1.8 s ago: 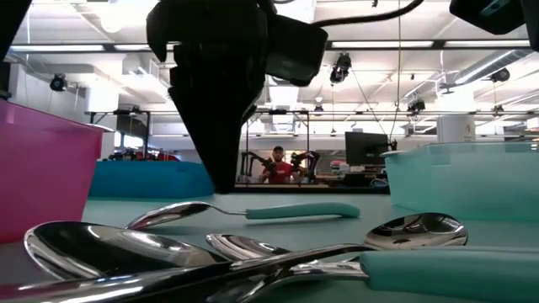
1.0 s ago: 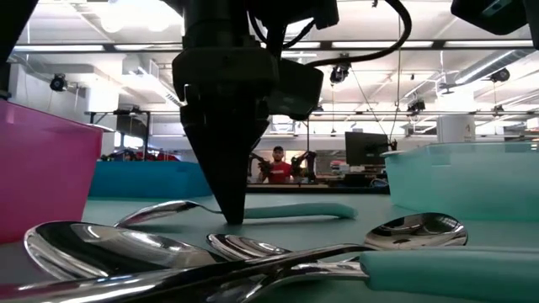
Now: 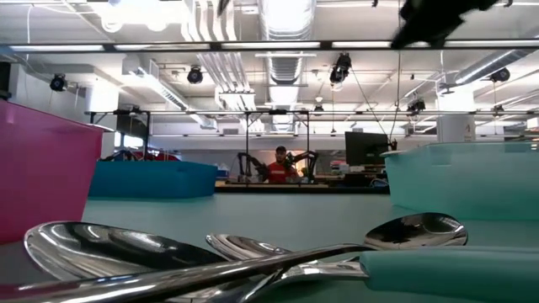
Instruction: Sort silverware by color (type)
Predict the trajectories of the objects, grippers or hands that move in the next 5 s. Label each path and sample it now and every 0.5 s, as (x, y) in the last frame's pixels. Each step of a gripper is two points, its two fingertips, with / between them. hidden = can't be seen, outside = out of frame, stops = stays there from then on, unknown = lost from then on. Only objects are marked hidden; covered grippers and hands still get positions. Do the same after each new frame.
green-handled spoon: (224, 3) (255, 3) (283, 4) (307, 8) (370, 35) (459, 83) (510, 117) hidden hidden hidden hidden
all-metal spoon: (248, 265) (248, 265) (248, 265) (248, 265) (248, 265) (248, 265) (248, 265) (249, 267) (253, 267) (328, 238) (394, 221)
green-handled spoon: (312, 269) (312, 269) (312, 269) (312, 269) (312, 269) (312, 269) (312, 269) (319, 269) (335, 266) (344, 261) (336, 259)
blue-handled spoon: (383, 257) (383, 257) (383, 257) (383, 257) (383, 257) (383, 257) (383, 257) (388, 255) (399, 252) stops
robot's left gripper: outside outside outside outside outside outside (316, 5)/outside (301, 131)/(324, 102) (297, 258)/(317, 265) (283, 246)/(283, 246) outside
robot's right gripper: (405, 46)/(399, 52) outside outside outside outside (437, 78)/(437, 78) (508, 130)/(500, 130) (486, 87)/(476, 95) (484, 85)/(476, 93) (485, 86)/(475, 93) (479, 87)/(470, 93)

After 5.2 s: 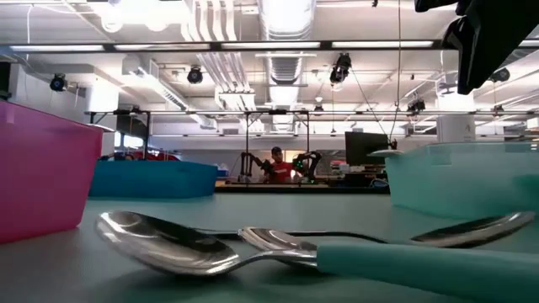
all-metal spoon: (347, 233) (347, 233) (339, 231) (332, 230) (324, 228) (312, 192) hidden hidden hidden hidden hidden
robot's left gripper: outside (255, 136)/(258, 135) (267, 187)/(275, 192) (275, 241)/(284, 253) (281, 260)/(283, 262) (289, 204)/(289, 204) (239, 89)/(239, 89) outside outside outside (361, 45)/outside
robot's right gripper: (474, 88)/(466, 93) (473, 89)/(464, 94) (474, 89)/(465, 94) (470, 87)/(461, 92) (467, 85)/(458, 91) (466, 85)/(457, 91) (462, 82)/(454, 89) (459, 80)/(451, 87) (456, 77)/(448, 86) (455, 77)/(447, 86) (451, 73)/(443, 83)

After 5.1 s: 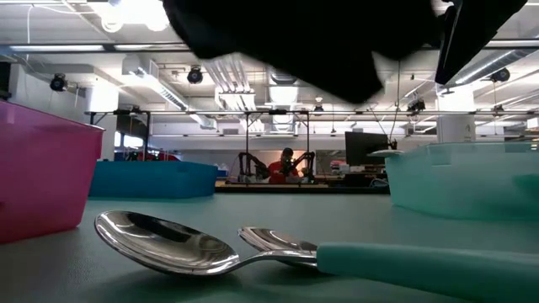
green-handled spoon: (330, 258) (338, 258) hidden hidden hidden hidden (259, 6) (276, 5) (291, 4) (311, 25) (404, 64)
blue-handled spoon: (400, 255) (402, 247) (404, 240) (406, 233) (408, 226) stops
robot's left gripper: (375, 81)/(412, 39) (383, 241)/(427, 266) (357, 271)/(387, 299) (350, 160)/(356, 160) outside outside (257, 15)/(260, 15) (279, 3)/(283, 2) outside (310, 7)/(317, 5) outside
robot's right gripper: (450, 72)/(442, 82) (447, 70)/(440, 81) (443, 67)/(436, 78) (442, 66)/(436, 77) (431, 56)/(425, 70) (440, 70)/(434, 78) (351, 15)/(348, 27) outside/(315, 8) outside outside (371, 29)/(371, 32)

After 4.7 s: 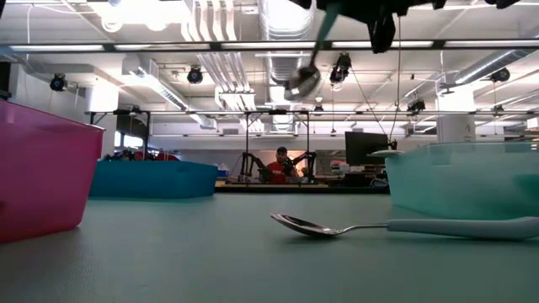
green-handled spoon: (321, 38) (460, 81) hidden hidden hidden hidden hidden hidden hidden hidden hidden
blue-handled spoon: hidden hidden hidden hidden hidden hidden hidden hidden hidden (423, 16) (332, 25)
robot's left gripper: (309, 3)/outside outside (293, 1)/outside (280, 14)/(292, 13) (277, 7)/(288, 5) (275, 3)/(286, 1) outside outside outside outside outside
robot's right gripper: outside/(316, 1) (428, 62)/(428, 64) (523, 109)/(515, 113) outside outside outside outside outside outside outside outside

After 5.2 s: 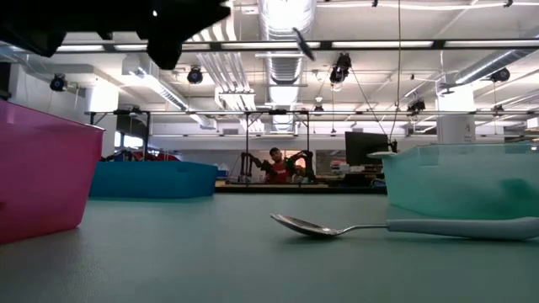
blue-handled spoon: (296, 29) (278, 28) (264, 30) (250, 52) (194, 99) hidden hidden hidden hidden hidden hidden
robot's left gripper: (228, 3)/outside (255, 10)/outside (266, 5)/outside (268, 13)/(268, 11) (221, 85)/(223, 84) (146, 146)/(148, 147) (164, 141)/(168, 142) (234, 80)/(236, 73) (241, 11)/outside outside outside
robot's right gripper: outside outside outside (265, 2)/(265, 6) (312, 48)/(311, 54) (334, 114)/(336, 117) (349, 121)/(350, 130) (402, 149)/(395, 164) (417, 171)/(406, 184) (415, 156)/(403, 167) (407, 231)/(397, 230)

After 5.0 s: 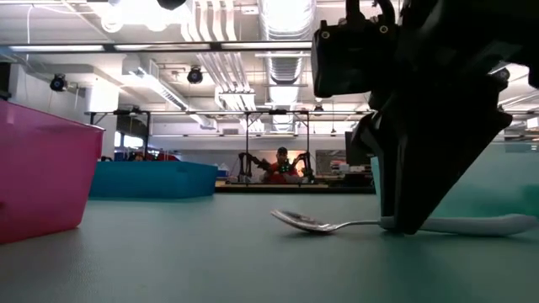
blue-handled spoon: (405, 223) (406, 210) (275, 41) hidden hidden (168, 19) (139, 76) (139, 122) hidden hidden hidden
robot's left gripper: outside outside outside outside outside outside (145, 81)/(147, 82) (156, 135)/(159, 135) (163, 144)/(167, 143) (185, 95)/(186, 90) (135, 77)/(137, 71)
robot's right gripper: (407, 231)/(397, 230) (418, 224)/(416, 224) (257, 16)/(257, 18) outside outside outside (296, 27)/(296, 28) (334, 102)/(333, 96) (340, 112)/(340, 106) (364, 102)/(366, 98) (364, 115)/(364, 118)

